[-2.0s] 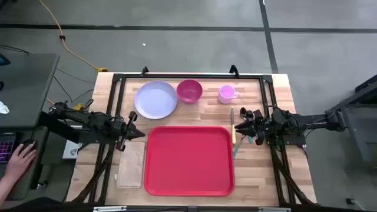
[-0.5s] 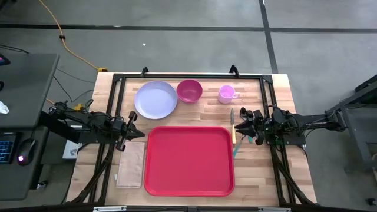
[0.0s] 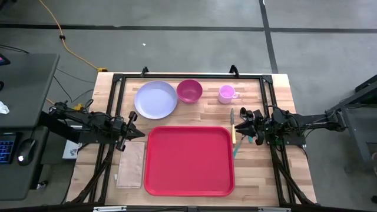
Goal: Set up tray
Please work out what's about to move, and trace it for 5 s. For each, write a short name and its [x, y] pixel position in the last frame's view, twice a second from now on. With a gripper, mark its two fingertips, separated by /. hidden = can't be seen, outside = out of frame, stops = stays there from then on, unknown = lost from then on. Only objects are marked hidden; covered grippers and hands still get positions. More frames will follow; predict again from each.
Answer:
robot's left gripper: [145, 135]/[144, 137] [145, 135]/[144, 137] [145, 132]/[145, 133] [147, 123]/[147, 124] [146, 118]/[145, 119] [142, 108]/[142, 109] [142, 103]/[142, 104] [147, 104]/[148, 105] [138, 101]/[139, 102] [132, 97]/[133, 97] [130, 89]/[131, 89]
robot's right gripper: [236, 131]/[235, 128] [236, 131]/[235, 128] [236, 131]/[235, 128] [236, 121]/[235, 118] [236, 119]/[236, 116] stops

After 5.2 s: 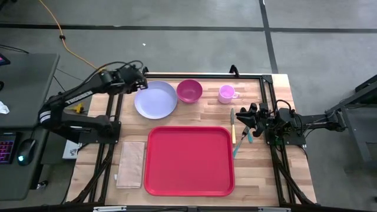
robot's left gripper: [134, 86]/[135, 86] [135, 86]/[136, 86] [134, 87]/[135, 87] [134, 87]/[135, 87] [141, 80]/[142, 80] [152, 84]/[153, 84] [149, 87]/[150, 87] [151, 91]/[151, 92] [156, 101]/[156, 102] [154, 104]/[155, 105] [147, 103]/[148, 104]
robot's right gripper: [236, 117]/[236, 115] [236, 117]/[236, 115] [236, 117]/[236, 115] [236, 116]/[236, 114] [236, 115]/[236, 113] [237, 111]/[237, 108] [238, 107]/[239, 105] [240, 103]/[242, 101] [241, 101]/[243, 99] stops

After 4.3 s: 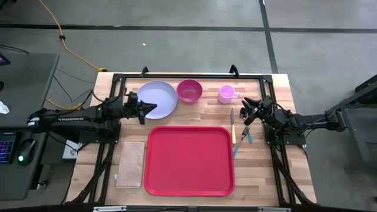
robot's left gripper: [157, 105]/[157, 106] [150, 104]/[150, 105] [146, 104]/[147, 105] [146, 106]/[146, 107] stops
robot's right gripper: [242, 101]/[244, 99] [242, 100]/[244, 97] [237, 100]/[239, 98] [234, 98]/[236, 96] [235, 93]/[237, 91] [230, 88]/[233, 86] [231, 91]/[234, 90] [233, 91]/[235, 89] [232, 89]/[235, 87] stops

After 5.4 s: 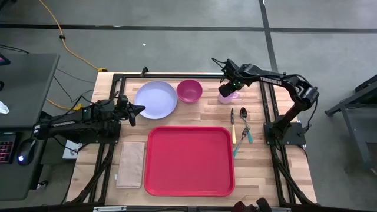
pink mug: [227, 94] [226, 94] [226, 94] [226, 94] [226, 94] [224, 94] [222, 95] [216, 98] [208, 102] [200, 107] [190, 114]
robot's right gripper: [230, 89]/[232, 87] [230, 88]/[232, 87] [231, 88]/[231, 88] [231, 88]/[231, 88] [231, 89]/[231, 89] [228, 87]/[228, 87] [227, 88]/[227, 88] [220, 97]/[220, 97] [214, 105]/[214, 105] [205, 101]/[205, 101] [197, 109]/[197, 109]

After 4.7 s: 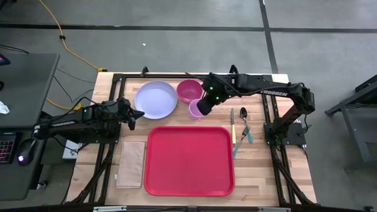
pink mug: [197, 109] [185, 117] [173, 124] [168, 129] [168, 132] [168, 134] [168, 137] [167, 139] [166, 139] stops
robot's left gripper: [144, 113]/[144, 114] [143, 115]/[143, 115] [143, 119]/[143, 120] [143, 120]/[143, 121] [143, 120]/[144, 120] [147, 117]/[147, 118] [147, 123]/[147, 123] stops
robot's right gripper: [203, 103]/[203, 103] [191, 114]/[191, 114] [176, 117]/[176, 117] [173, 120]/[173, 120] [172, 125]/[172, 125] [171, 123]/[171, 123] [168, 126]/[168, 126] [169, 132]/[169, 132] [167, 131]/[167, 131] stops

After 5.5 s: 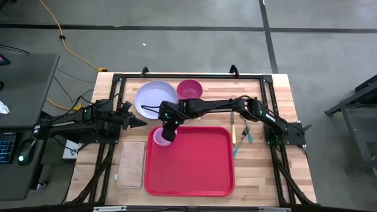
robot's left gripper: [147, 124]/[147, 124] [146, 125]/[146, 125] [146, 124]/[146, 125] [147, 123]/[147, 124] [147, 123]/[147, 123] [150, 127]/[151, 127] [155, 131]/[155, 131] [156, 133]/[157, 133] [156, 132]/[157, 133] [156, 134]/[157, 134] [155, 129]/[155, 129]
robot's right gripper: [164, 130]/[165, 128] [164, 129]/[165, 127] [164, 124]/[165, 123] [173, 111]/[173, 109] [183, 107]/[183, 105] [190, 92]/[190, 90] [193, 85]/[194, 83] [205, 79]/[205, 76] [223, 82]/[224, 80] [225, 91]/[226, 89] [225, 93]/[226, 91]

